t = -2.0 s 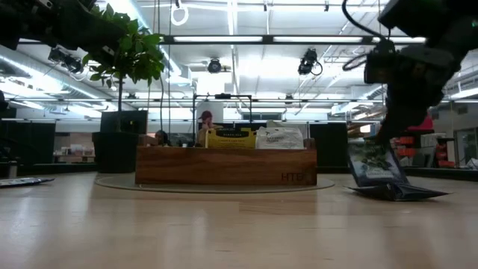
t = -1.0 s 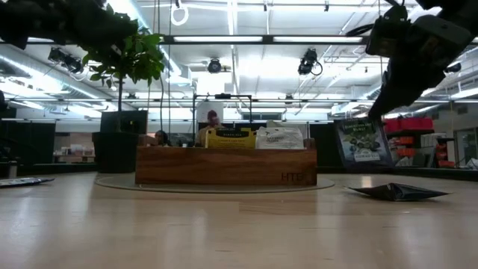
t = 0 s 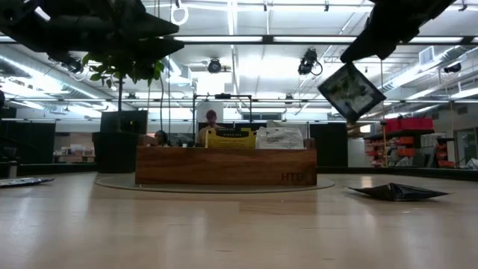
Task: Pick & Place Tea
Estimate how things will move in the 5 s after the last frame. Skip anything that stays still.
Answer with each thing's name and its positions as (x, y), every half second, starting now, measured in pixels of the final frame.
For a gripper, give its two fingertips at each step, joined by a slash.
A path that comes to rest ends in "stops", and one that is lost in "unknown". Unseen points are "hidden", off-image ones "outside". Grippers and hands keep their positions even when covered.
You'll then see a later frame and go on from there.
dark green tea packet: (352, 93) (349, 181) (349, 181) (349, 181) (363, 176) (377, 172) (380, 161) (346, 119) (325, 85) (313, 71) (305, 64)
robot's left gripper: (184, 46)/(178, 31) (201, 50)/(197, 35) (191, 48)/(183, 33) (183, 53)/(175, 39) (182, 54)/(174, 39) (181, 53)/(172, 38) (181, 53)/(172, 37) (189, 50)/(183, 33) (219, 53)/(218, 38) (267, 46)/(271, 35) (282, 56)/(288, 47)
robot's right gripper: (341, 59)/(341, 59) (339, 68)/(339, 68) (340, 111)/(336, 113) (335, 166)/(331, 162) (355, 191)/(352, 187) (366, 194)/(366, 194) (378, 164)/(378, 164) (345, 121)/(345, 121) (326, 80)/(326, 80) (317, 68)/(317, 68) (310, 61)/(310, 61)

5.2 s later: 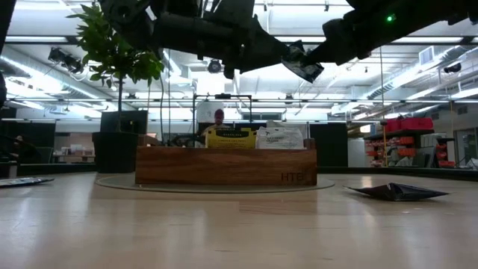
dark green tea packet: (302, 62) (296, 60) (286, 63) (238, 71) (182, 51) (176, 100) (175, 120) (174, 140) (176, 146) (178, 150) (178, 150)
robot's left gripper: (281, 59)/(287, 50) (282, 61)/(283, 61) (270, 61)/(270, 61) (228, 65)/(228, 65) (171, 48)/(171, 48) (166, 93)/(166, 93) (166, 120)/(166, 120) (165, 131)/(165, 131) (170, 132)/(170, 132) (174, 131)/(169, 129) (185, 72)/(181, 65)
robot's right gripper: (307, 59)/(307, 59) (303, 55)/(303, 55) (304, 56)/(308, 55) (326, 51)/(329, 55) (332, 62)/(335, 65) (334, 67)/(338, 69) (335, 72)/(340, 73) (335, 73)/(341, 75) (336, 75)/(341, 76) stops

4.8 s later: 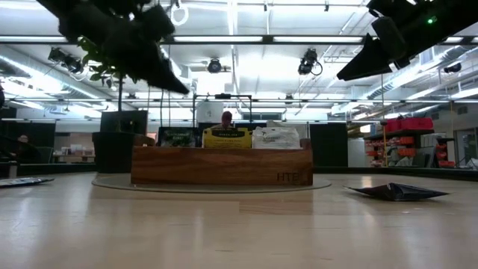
dark green tea packet: (398, 192) (398, 192) (398, 192) (398, 192) (398, 192) (398, 192) (399, 192) (402, 192) (408, 191) (398, 175) (363, 136)
robot's left gripper: (188, 95)/(184, 91) (183, 41)/(175, 30) outside (128, 33)/(113, 17) (128, 35)/(112, 20) (128, 35)/(113, 20) (126, 41)/(111, 27) (126, 42)/(111, 27) (126, 42)/(111, 28) (127, 43)/(112, 28) (134, 47)/(124, 32)
robot's right gripper: (337, 76)/(342, 77) (343, 75)/(342, 82) (359, 3)/(353, 16) (391, 22)/(378, 42) (404, 95)/(394, 111) (397, 117)/(388, 131) (388, 159)/(377, 163) (395, 194)/(384, 191) (387, 208)/(387, 208) (384, 184)/(384, 184) (346, 124)/(346, 124)

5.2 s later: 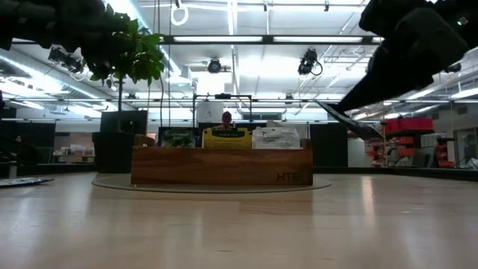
dark green tea packet: (350, 121) (317, 91) (301, 85) (289, 82) (285, 75) (282, 71) (273, 69) (264, 82) (220, 75) (189, 66) (169, 75)
robot's left gripper: (136, 46)/(128, 30) (154, 38)/(148, 19) (183, 50)/(181, 33) (226, 53)/(229, 38) (252, 60)/(257, 46) (254, 63)/(259, 49) (255, 63)/(258, 53) (252, 68)/(252, 68) (212, 61)/(212, 61) (183, 51)/(183, 51) (155, 55)/(155, 55)
robot's right gripper: (337, 110)/(337, 110) (314, 79)/(314, 79) (300, 69)/(300, 69) (291, 69)/(291, 69) (288, 63)/(288, 63) (285, 58)/(285, 58) (277, 47)/(277, 47) (272, 43)/(273, 44) (295, 7)/(296, 18) (326, 12)/(323, 25) (331, 21)/(328, 33)

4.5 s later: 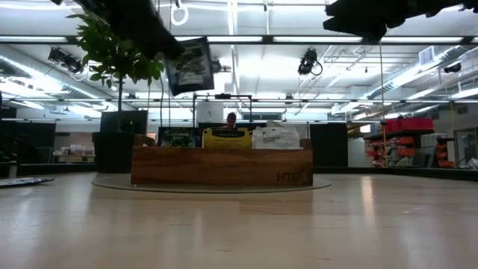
dark green tea packet: (189, 66) (169, 75) (169, 112) (171, 132) (172, 145) (173, 153) stops
robot's left gripper: (183, 51)/(183, 51) (155, 55)/(155, 55) (162, 101)/(162, 101) (164, 108)/(164, 108) (170, 121)/(170, 121) (172, 126)/(170, 125) (177, 74)/(173, 68) (152, 47)/(142, 37) (134, 48)/(122, 36) (134, 49)/(122, 38) (132, 56)/(119, 45)
robot's right gripper: (326, 12)/(323, 25) (331, 21)/(328, 33) (329, 30)/(329, 41) (329, 33)/(329, 44) (329, 34)/(329, 45) (329, 37)/(330, 47) (332, 25)/(330, 37) outside/(353, 3) (406, 10)/(389, 33) (437, 30)/(412, 64) outside/(462, 152)

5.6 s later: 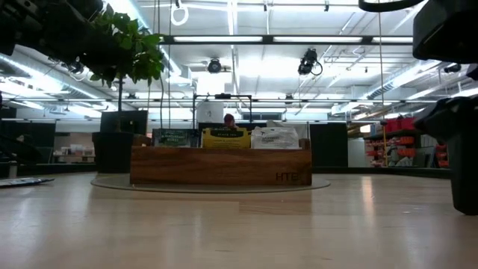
dark crinkled tea packet: hidden hidden hidden (457, 213) (458, 212) (464, 211) (459, 206) (439, 191) (355, 129) (276, 74) (249, 65)
robot's left gripper: (131, 57)/(119, 47) (131, 57)/(119, 47) (131, 57)/(119, 47) (131, 57)/(119, 47) (131, 58)/(119, 48) (131, 59)/(118, 49) (132, 60)/(120, 50) (138, 55)/(129, 44) (153, 58)/(147, 40) (172, 49)/(168, 27) (194, 44)/(186, 9)
robot's right gripper: outside/(457, 225) outside/(471, 250) outside/(461, 207) (423, 167)/(386, 150) outside/(435, 147) outside/(440, 204) outside (436, 199)/(431, 197) (349, 123)/(347, 121) (281, 65)/(279, 64) (242, 51)/(241, 49)

